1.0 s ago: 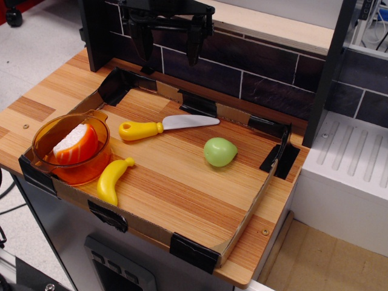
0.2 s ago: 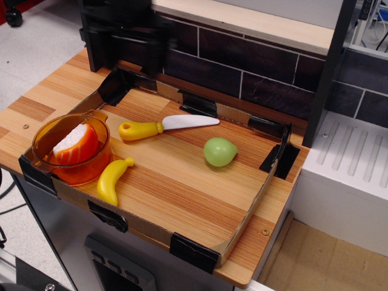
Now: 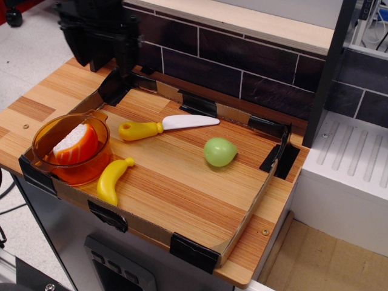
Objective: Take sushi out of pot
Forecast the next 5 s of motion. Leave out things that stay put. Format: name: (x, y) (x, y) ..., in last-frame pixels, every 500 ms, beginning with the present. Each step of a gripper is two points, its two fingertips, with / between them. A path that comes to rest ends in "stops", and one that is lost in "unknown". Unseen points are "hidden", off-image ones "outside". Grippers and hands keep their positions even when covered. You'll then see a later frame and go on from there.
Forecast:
salmon sushi toy: (76, 145) (76, 145) (76, 145) (77, 145) (77, 144) (64, 132) (60, 92) (125, 134) (180, 178) (191, 188) (193, 188)
black robot gripper: (83, 65)/(125, 76) (52, 86)/(88, 102) (45, 120)/(76, 141) (59, 136)/(88, 158) (65, 142)/(85, 158) (51, 130)/(73, 145) (43, 90)/(68, 103) (109, 135)/(136, 148) (164, 179)/(195, 194) (169, 184)/(203, 199) (153, 151)/(201, 165)

